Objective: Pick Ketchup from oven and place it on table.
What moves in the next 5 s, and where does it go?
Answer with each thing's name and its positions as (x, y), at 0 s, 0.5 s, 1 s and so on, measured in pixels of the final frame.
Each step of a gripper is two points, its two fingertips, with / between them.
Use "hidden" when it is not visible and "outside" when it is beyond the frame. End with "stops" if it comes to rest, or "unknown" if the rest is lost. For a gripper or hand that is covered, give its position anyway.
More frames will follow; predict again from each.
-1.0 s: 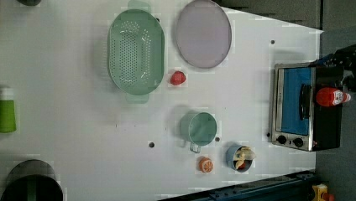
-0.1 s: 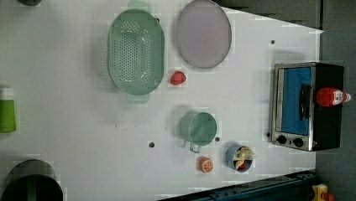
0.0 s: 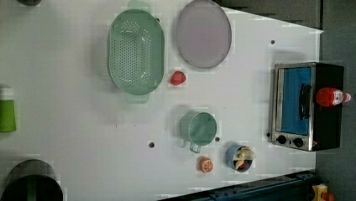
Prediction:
red ketchup bottle: (332, 97) (332, 97) (332, 97) (332, 97) (332, 97) (335, 96) (348, 97) (344, 84) (310, 82) (259, 95) (241, 103)
black robot gripper: outside outside (352, 88)/(353, 112) (341, 83)/(342, 106) (332, 84)/(333, 108) (336, 87)/(337, 104) (350, 89)/(350, 106) (344, 76)/(353, 95) (307, 76)/(322, 94) (254, 91)/(268, 105) (235, 98)/(248, 111)

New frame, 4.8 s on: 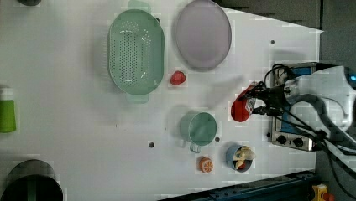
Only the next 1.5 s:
red ketchup bottle: (245, 103) (236, 103) (232, 101) (232, 100)
black robot gripper: (239, 99)/(252, 112) (229, 97)/(243, 111) (238, 85)/(252, 103) (288, 57)/(301, 80)

